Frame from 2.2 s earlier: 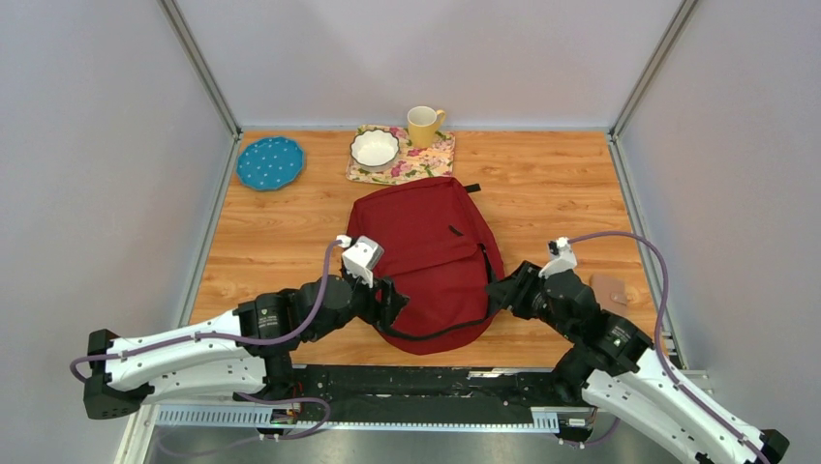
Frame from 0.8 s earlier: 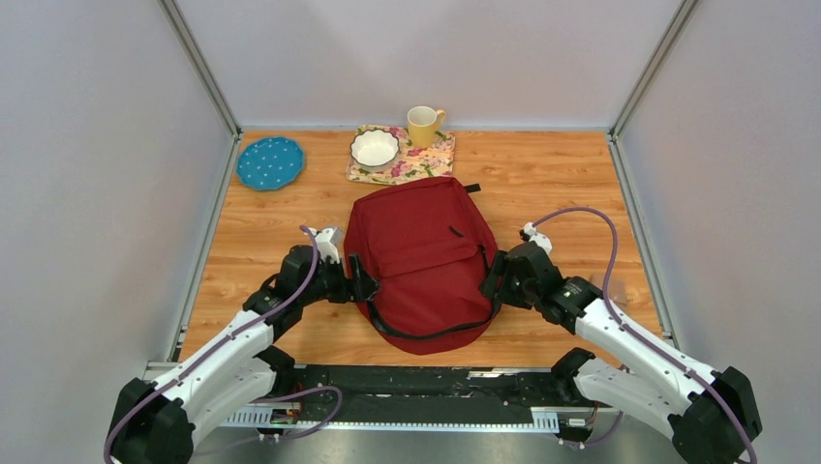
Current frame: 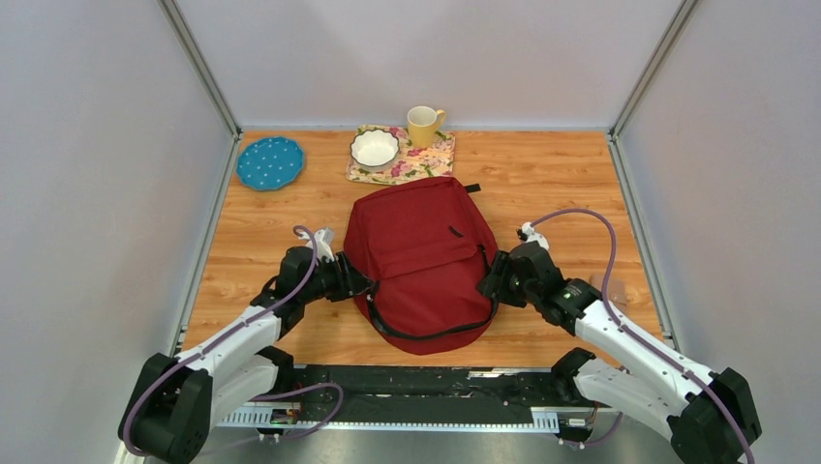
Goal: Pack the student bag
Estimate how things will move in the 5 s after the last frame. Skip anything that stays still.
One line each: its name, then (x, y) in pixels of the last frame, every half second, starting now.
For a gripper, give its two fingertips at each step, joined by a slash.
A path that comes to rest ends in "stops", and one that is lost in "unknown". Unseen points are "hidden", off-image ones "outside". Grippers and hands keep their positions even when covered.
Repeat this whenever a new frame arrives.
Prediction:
robot's left gripper: (362, 283)/(371, 281) (369, 288)/(369, 288) (385, 291)/(385, 291) (370, 289)/(380, 286) (355, 297)/(373, 292) (352, 295)/(370, 290) (353, 295)/(371, 290) (354, 296)/(373, 292) (362, 300)/(379, 294) (373, 288)/(387, 282) (374, 296)/(389, 291)
robot's right gripper: (478, 286)/(495, 290) (488, 283)/(488, 283) (484, 245)/(504, 249) (468, 249)/(492, 251) (413, 295)/(426, 295) (386, 285)/(400, 286) (395, 289)/(406, 290) (402, 289)/(402, 289) (408, 292)/(408, 292) (402, 296)/(402, 296) (403, 296)/(403, 296)

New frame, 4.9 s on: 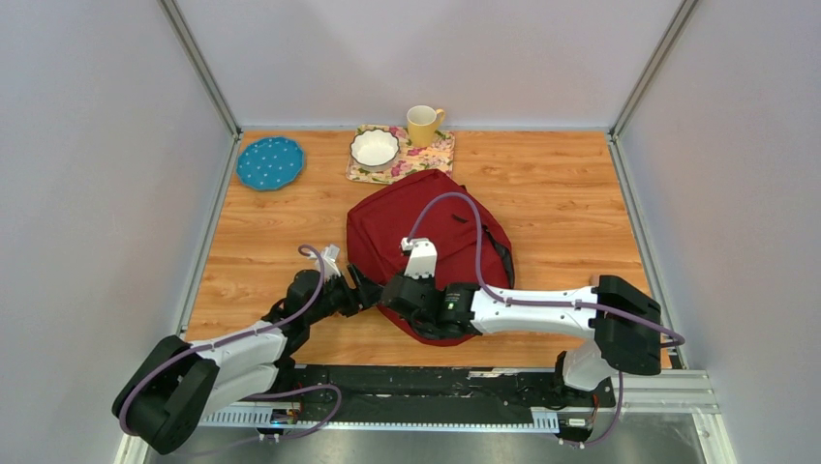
robot's left gripper: (376, 297)/(391, 291) (371, 296)/(388, 290) (373, 283)/(390, 280) (371, 286)/(387, 282) (366, 279)/(386, 273) (380, 275)/(399, 271) (394, 277)/(404, 276) (401, 277)/(401, 277) (392, 273)/(392, 273) (373, 274)/(388, 271) (379, 307)/(394, 301)
robot's right gripper: (403, 297)/(403, 297) (401, 295)/(401, 295) (404, 292)/(404, 292) (405, 294)/(405, 294) (403, 296)/(403, 296) (404, 298)/(404, 298) (403, 300)/(403, 300) (411, 299)/(411, 299) (439, 321)/(439, 321) stops

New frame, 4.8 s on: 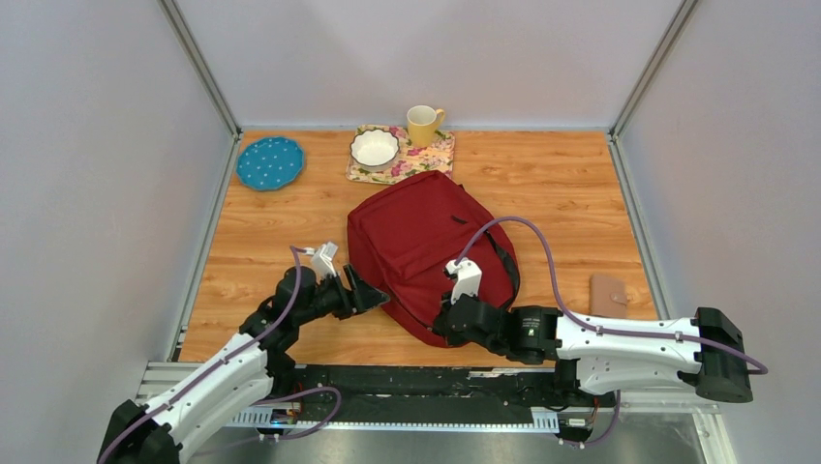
red backpack: (431, 255) (431, 255) (432, 255) (427, 258) (421, 261) (421, 263) stops
robot's left gripper: (373, 301)/(388, 296) (389, 314)/(407, 307) (397, 305)/(411, 298) (395, 299)/(395, 299) (371, 299)/(371, 299) (353, 293)/(374, 291) (390, 288)/(405, 312) (417, 320)/(422, 344) (417, 332)/(417, 332) (400, 332)/(400, 332) (403, 311)/(415, 336)
robot's right gripper: (435, 322)/(435, 322) (435, 323)/(435, 323) (434, 323)/(434, 323) (440, 320)/(440, 320) (453, 318)/(453, 318) (450, 323)/(450, 323) (448, 324)/(448, 324) (448, 324)/(448, 324) (457, 321)/(457, 321) (482, 311)/(482, 311) (470, 313)/(470, 313)

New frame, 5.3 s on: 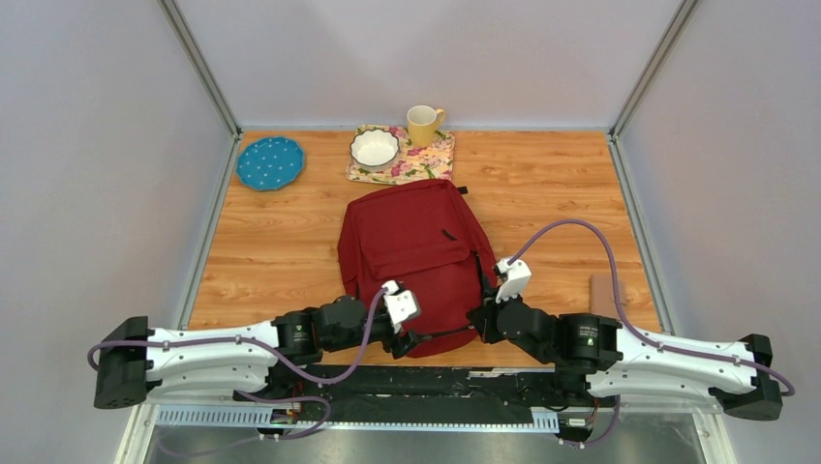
robot's left gripper: (420, 307)/(431, 335) (441, 324)/(445, 341) (441, 343)/(441, 343) (421, 343)/(423, 348) (450, 314)/(460, 346) (467, 329)/(468, 334) (454, 343)/(454, 343) (448, 349)/(448, 349) (445, 347)/(445, 347) (445, 315)/(463, 346) (460, 307)/(477, 332)
robot's right gripper: (469, 314)/(469, 314) (474, 312)/(474, 312) (489, 300)/(489, 300) (486, 291)/(486, 291) (480, 297)/(480, 297) (482, 298)/(482, 298) (487, 287)/(487, 287) (485, 276)/(485, 276) (477, 271)/(477, 271) (476, 277)/(476, 277) (482, 281)/(482, 281)

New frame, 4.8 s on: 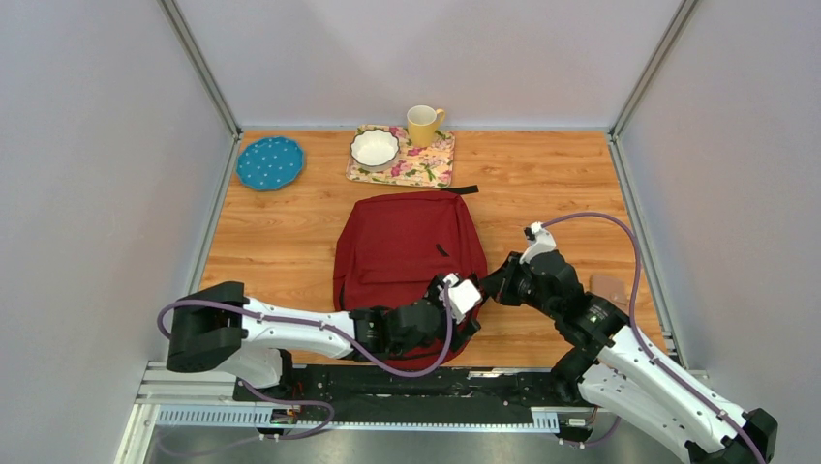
robot's left gripper: (458, 296)/(478, 324) (468, 324)/(468, 324) (465, 330)/(465, 330) (441, 311)/(459, 337) (410, 258)/(433, 270) (422, 252)/(444, 256) (430, 253)/(449, 253) (440, 249)/(452, 248) (446, 252)/(452, 252) stops
robot's right gripper: (481, 281)/(481, 281) (485, 276)/(485, 276) (487, 260)/(487, 260) (480, 254)/(502, 261) (467, 266)/(481, 272) (452, 267)/(465, 273) (451, 265)/(457, 268) stops

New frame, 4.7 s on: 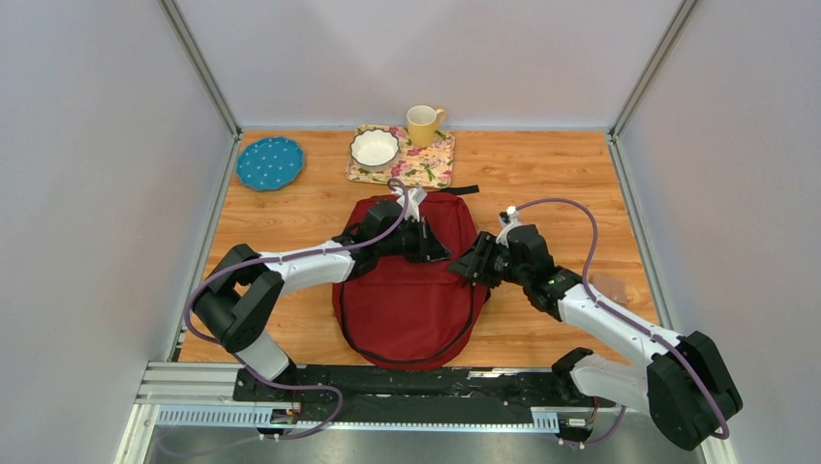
brown wallet: (608, 295) (608, 295) (608, 295) (608, 295) (608, 295) (608, 295) (608, 295) (608, 295) (608, 295) (609, 294) (575, 286)
robot's left gripper: (449, 253)/(449, 253) (446, 256)/(446, 256) (399, 252)/(399, 252) (365, 253)/(365, 253) (366, 248)/(366, 248) (358, 244)/(370, 244) (336, 232)/(360, 231) (341, 252)/(362, 253) (353, 259)/(371, 261) stops
robot's right gripper: (448, 266)/(459, 271) (455, 269)/(455, 269) (459, 272)/(459, 272) (460, 272)/(460, 272) (458, 275)/(458, 275) (457, 276)/(459, 276) (464, 264)/(484, 270) (576, 251)/(612, 278) (614, 274)/(641, 304) (605, 273)/(627, 303) (576, 257)/(591, 282)

